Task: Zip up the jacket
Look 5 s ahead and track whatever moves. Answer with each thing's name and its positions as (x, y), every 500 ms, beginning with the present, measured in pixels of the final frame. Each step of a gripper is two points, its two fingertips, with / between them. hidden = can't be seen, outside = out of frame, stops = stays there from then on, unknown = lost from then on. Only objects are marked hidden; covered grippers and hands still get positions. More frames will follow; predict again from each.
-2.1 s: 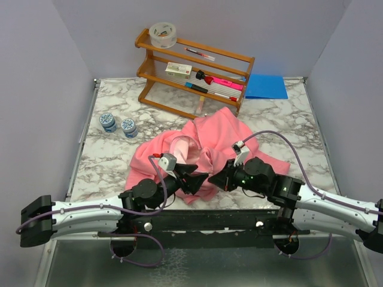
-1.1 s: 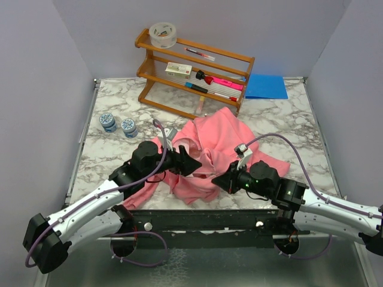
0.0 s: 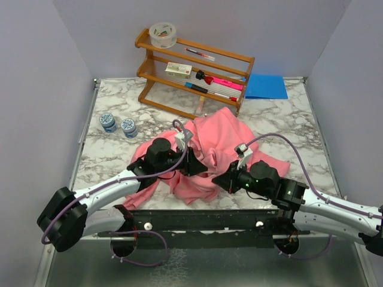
robot's left gripper: (206, 167)/(207, 168) (205, 164)/(205, 164) (204, 166)/(204, 166) (204, 166)/(204, 166) (203, 165)/(203, 165) (203, 165)/(203, 165) (203, 165)/(203, 165) (203, 165)/(203, 165) (202, 164)/(202, 164) (200, 160)/(205, 162) (186, 155)/(195, 162)
robot's right gripper: (214, 179)/(214, 179) (219, 173)/(219, 173) (223, 170)/(223, 170) (220, 172)/(224, 170) (214, 178)/(221, 175) (212, 178)/(218, 176) (209, 180)/(214, 178) (212, 178)/(212, 178) (215, 172)/(215, 172) (213, 172)/(213, 172) (211, 174)/(211, 174)

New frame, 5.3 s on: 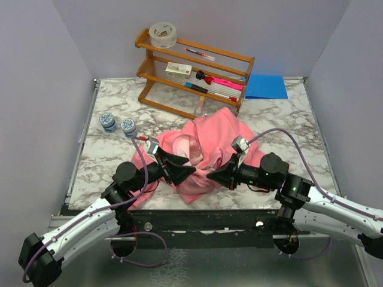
robot's left gripper: (189, 159)/(196, 168) (200, 159)/(203, 165) (203, 169)/(204, 172) (211, 177)/(213, 182) (208, 176)/(211, 183) (207, 170)/(210, 179) (210, 174)/(212, 183) (212, 176)/(213, 181) (212, 176)/(212, 176) (210, 174)/(210, 174) (211, 176)/(212, 178)
robot's right gripper: (208, 174)/(208, 174) (210, 177)/(210, 177) (214, 180)/(214, 180) (214, 180)/(214, 180) (214, 180)/(214, 180) (213, 181)/(213, 181) (213, 181)/(213, 181) (213, 181)/(213, 181) (213, 180)/(213, 180) (215, 179)/(215, 179) (216, 179)/(216, 179)

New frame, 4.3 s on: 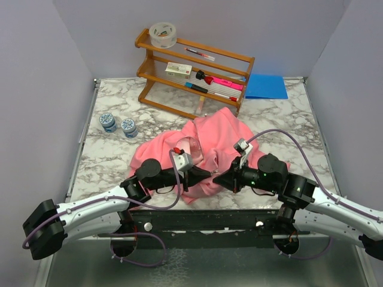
robot's left gripper: (211, 174)/(211, 174) (208, 176)/(208, 177) (213, 179)/(213, 182) (213, 174)/(216, 185) (215, 172)/(218, 182) (218, 173)/(220, 179) (219, 172)/(220, 178) (221, 175)/(221, 175) (214, 174)/(214, 174) (211, 178)/(211, 178) (209, 173)/(212, 180)

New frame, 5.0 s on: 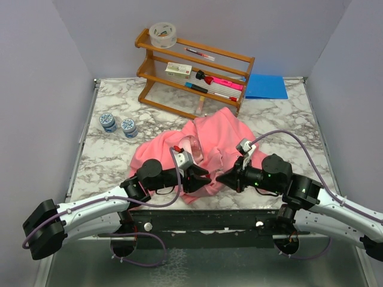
robot's left gripper: (209, 173)/(212, 180) (213, 175)/(215, 178) (217, 176)/(219, 182) (220, 174)/(221, 180) (225, 176)/(226, 180) (226, 175)/(227, 178) (227, 176)/(227, 176) (220, 170)/(220, 170) (215, 169)/(215, 169) (213, 170)/(213, 170) (204, 165)/(207, 173)

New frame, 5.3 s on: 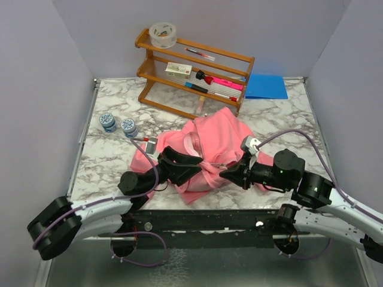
robot's left gripper: (202, 158)/(201, 166) (210, 163)/(209, 165) (213, 166)/(210, 169) (208, 163)/(207, 167) (202, 155)/(201, 161) stops
robot's right gripper: (221, 173)/(221, 173) (219, 175)/(219, 175) (219, 169)/(219, 169) (209, 163)/(209, 163) (207, 162)/(207, 162) (205, 161)/(205, 161) (206, 166)/(206, 166) (207, 165)/(207, 165) (205, 159)/(205, 159) (207, 164)/(207, 164) (206, 167)/(206, 167)

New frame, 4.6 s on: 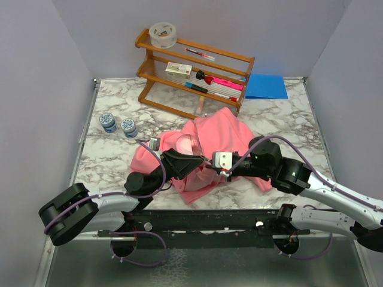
robot's left gripper: (204, 156)/(202, 159) (203, 156)/(202, 158) (203, 157)/(203, 158) (203, 157)/(203, 157) (204, 155)/(204, 155) (206, 154)/(206, 154) (202, 156)/(202, 156) (190, 149)/(190, 149) (161, 122)/(161, 122) (161, 113)/(161, 113) (163, 114)/(163, 114)
robot's right gripper: (207, 165)/(207, 165) (206, 167)/(206, 167) (207, 168)/(207, 168) (208, 170)/(208, 170) (210, 169)/(210, 169) (212, 166)/(212, 166) (218, 165)/(218, 165) (228, 157)/(228, 157) (264, 133)/(264, 133) (249, 130)/(262, 129) (199, 148)/(211, 148)

